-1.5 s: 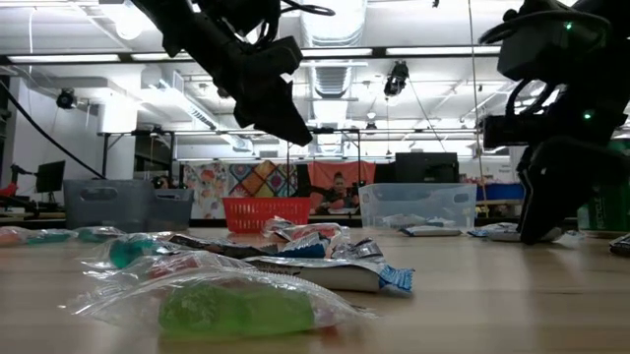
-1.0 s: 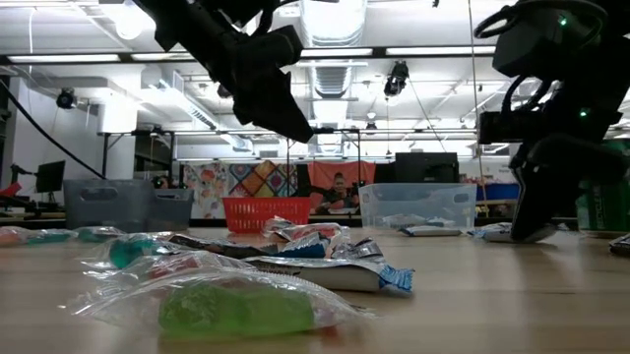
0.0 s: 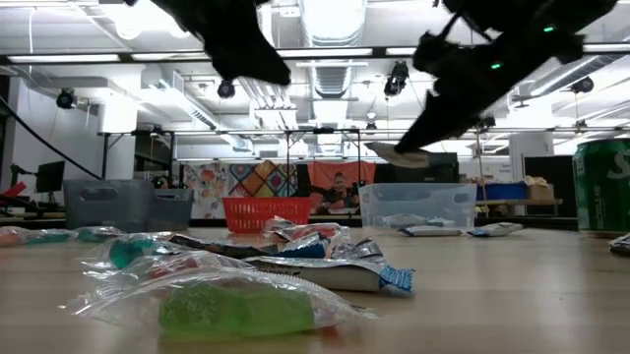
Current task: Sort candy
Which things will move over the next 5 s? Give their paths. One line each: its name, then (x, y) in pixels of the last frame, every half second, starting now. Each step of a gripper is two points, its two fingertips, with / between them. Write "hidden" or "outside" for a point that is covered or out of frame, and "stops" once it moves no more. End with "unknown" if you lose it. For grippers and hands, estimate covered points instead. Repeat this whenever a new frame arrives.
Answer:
white and blue candy bar: (398, 154) (408, 186) (418, 218) stops
robot's left gripper: (287, 80)/(287, 73) (271, 53)/(271, 45) (243, 99)/(244, 92) (134, 160)/(138, 156) outside outside outside outside outside outside (245, 28)/(245, 28)
robot's right gripper: (397, 147)/(397, 147) (411, 153)/(411, 153) (400, 155)/(410, 158) (371, 123)/(377, 132) (367, 113)/(371, 121) (389, 123)/(392, 131) (415, 133)/(417, 142) (467, 143)/(466, 151) (468, 140)/(466, 148) (465, 141)/(464, 149) (446, 133)/(445, 141)

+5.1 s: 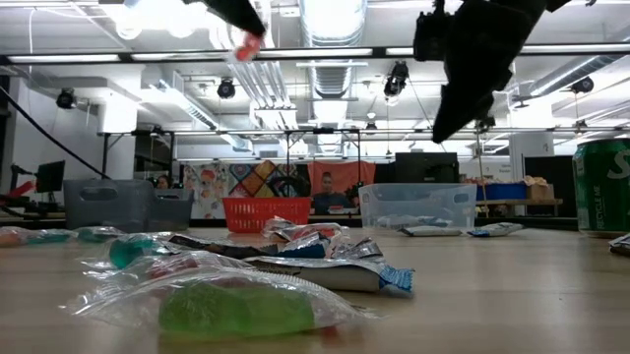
long brown chocolate bar: (219, 248) (219, 248) (219, 248) (219, 248) (219, 248) (219, 248) (219, 248) (219, 248) (218, 249) (203, 246) (206, 204)
teal gummy in clear wrapper: (134, 252) (134, 252) (134, 252) (134, 252) (134, 252) (134, 252) (134, 252) (134, 252) (134, 252) (113, 249) (95, 247)
white and blue candy bar: (328, 274) (328, 274) (328, 274) (328, 274) (328, 274) (328, 274) (328, 274) (328, 274) (318, 272) (286, 265) (275, 262)
robot's left gripper: (263, 37)/(263, 37) (275, 152)/(275, 152) (269, 182)/(273, 183) (273, 179)/(277, 179) (268, 158)/(269, 158) (221, 152)/(218, 150) (124, 156)/(117, 151) (109, 161)/(105, 160) (100, 159)/(95, 159) (117, 155)/(112, 155) (146, 144)/(142, 144)
robot's right gripper: (435, 130)/(435, 137) (418, 126)/(420, 132) (407, 120)/(411, 126) (393, 105)/(397, 113) (399, 134)/(400, 140) (419, 152)/(414, 158) (359, 128)/(351, 134) (286, 162)/(272, 166) (262, 244)/(242, 231) (256, 245)/(251, 243) (254, 224)/(254, 224)

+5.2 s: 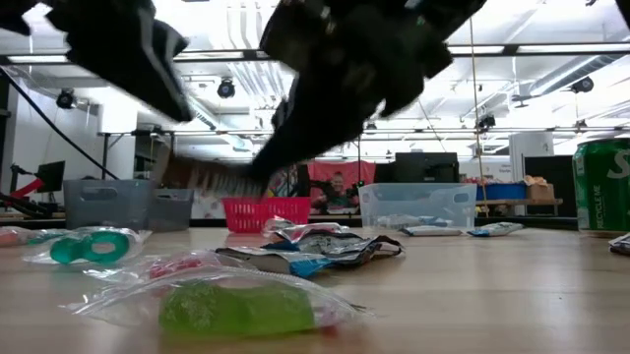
long brown chocolate bar: (210, 178) (290, 40) hidden hidden hidden (195, 87) (129, 163) hidden hidden hidden hidden
robot's left gripper: (187, 118)/(182, 118) (249, 18)/(242, 13) outside outside outside (200, 95)/(200, 95) (135, 165)/(136, 166) (132, 162)/(139, 169) (186, 134)/(191, 135) (216, 70)/(217, 67) (229, 58)/(228, 56)
robot's right gripper: (259, 168)/(259, 169) (321, 55)/(321, 56) outside outside outside (320, 62)/(328, 85) (326, 70)/(333, 93) (333, 74)/(341, 98) (418, 168)/(434, 172) (442, 203)/(436, 195) (442, 234)/(438, 225)

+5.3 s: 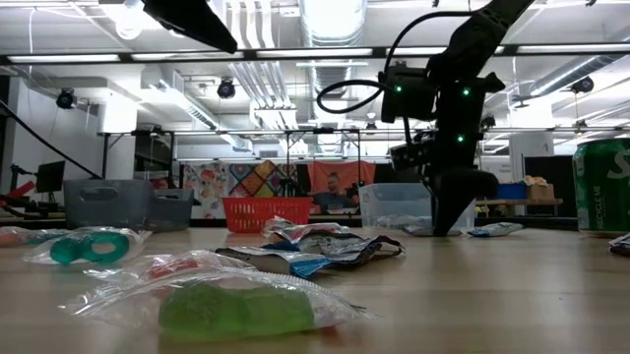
white and blue candy bar: (432, 231) (422, 221) (391, 168) (399, 164) (413, 195) (419, 218) stops
small brown and silver candy: (289, 235) (289, 235) (289, 235) (289, 235) (289, 235) (289, 235) (289, 235) (289, 235) (289, 235) (263, 160) (169, 148)
robot's left gripper: (235, 50)/(235, 47) (250, 59)/(253, 54) (264, 58)/(267, 49) (261, 59)/(265, 49) (256, 69)/(260, 60) (263, 115)/(259, 119) (290, 176)/(283, 182) (296, 216)/(281, 226) (294, 239)/(285, 246) (271, 170)/(271, 170) (162, 137)/(162, 137)
robot's right gripper: (442, 238)/(440, 235) (429, 218)/(429, 218) (369, 152)/(369, 152) (404, 157)/(405, 157) (401, 156)/(407, 156) (399, 139)/(402, 142) (416, 105)/(414, 112) (418, 104)/(416, 111) (417, 105)/(416, 112) (426, 93)/(425, 100) (410, 89)/(410, 96)

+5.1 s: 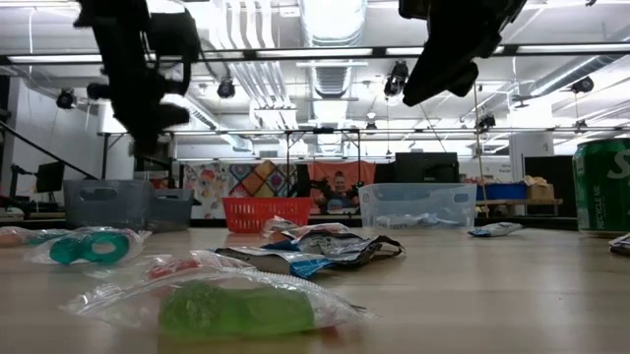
red gummy in clear wrapper: (280, 228) (280, 228) (280, 228) (280, 228) (280, 228) (280, 228) (280, 228) (282, 228) (279, 195) (266, 158) hidden
robot's left gripper: (151, 151)/(151, 151) (125, 176)/(134, 182) (188, 153)/(199, 153) (229, 89)/(224, 77) (233, 97)/(238, 83) (269, 166)/(283, 164) (269, 213)/(284, 214) (272, 231)/(281, 232) (283, 190)/(284, 190) (265, 153)/(266, 153) (261, 176)/(269, 175)
robot's right gripper: (409, 95)/(408, 101) (408, 97)/(408, 104) (448, 133)/(451, 137) (476, 142)/(478, 146) (451, 137)/(453, 141) (443, 136)/(445, 140) (442, 136)/(444, 140) (440, 137)/(443, 140) (436, 135)/(439, 138) (430, 134)/(433, 136) (430, 133)/(432, 136)

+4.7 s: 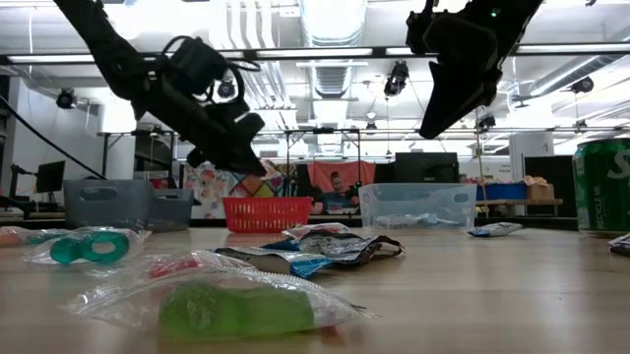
dark brown candy bar: hidden hidden hidden hidden hidden hidden (581, 211) (387, 99) (333, 21) (328, 44) (328, 50)
silvery white candy bar: (624, 245) (624, 245) (624, 245) (624, 245) (617, 246) (610, 246) (603, 247) stops
robot's left gripper: (262, 172)/(264, 172) (258, 179)/(266, 179) (283, 135)/(288, 130) (303, 124)/(307, 115) (303, 128)/(307, 119) (305, 123)/(311, 116) (307, 120)/(313, 112) (322, 82)/(319, 63) (323, 33)/(311, 1) (330, 21)/(327, 1) (325, 24)/(325, 23)
robot's right gripper: (426, 132)/(429, 134) (445, 131)/(448, 137) (572, 129)/(576, 137) outside outside (628, 248)/outside (606, 216)/(607, 216) (359, 78)/(359, 79) (327, 34)/(328, 36) (324, 54)/(325, 55) (323, 52)/(324, 55)

